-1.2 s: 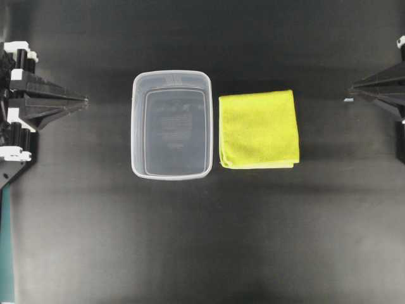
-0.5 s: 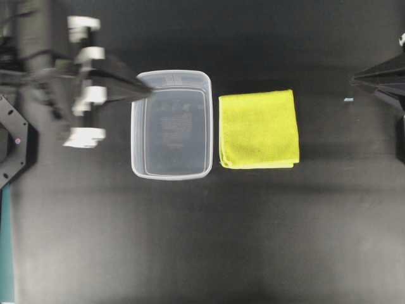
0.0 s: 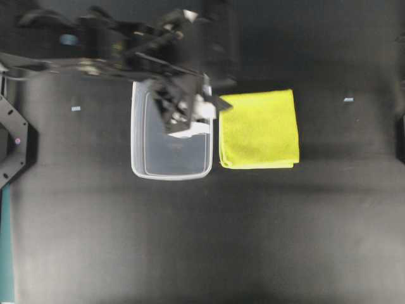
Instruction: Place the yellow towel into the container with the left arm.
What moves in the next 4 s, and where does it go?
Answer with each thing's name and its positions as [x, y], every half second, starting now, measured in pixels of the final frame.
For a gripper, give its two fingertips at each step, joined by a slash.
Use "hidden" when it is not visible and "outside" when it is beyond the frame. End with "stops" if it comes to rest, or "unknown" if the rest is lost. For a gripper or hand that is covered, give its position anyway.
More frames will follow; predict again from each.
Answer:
yellow towel: [259, 130] [259, 130] [259, 130] [259, 131] [259, 131] [247, 126] [194, 115] [174, 119] [173, 125]
robot's left gripper: [230, 66]/[233, 104] [264, 89]/[266, 133] [265, 109]/[266, 148] [254, 114]/[255, 151] [254, 140]/[254, 146] [266, 110]/[266, 118] [198, 97]/[198, 105] [175, 110]/[175, 117] [175, 119]/[175, 125]
robot's right gripper: outside/[401, 32] outside outside outside stops

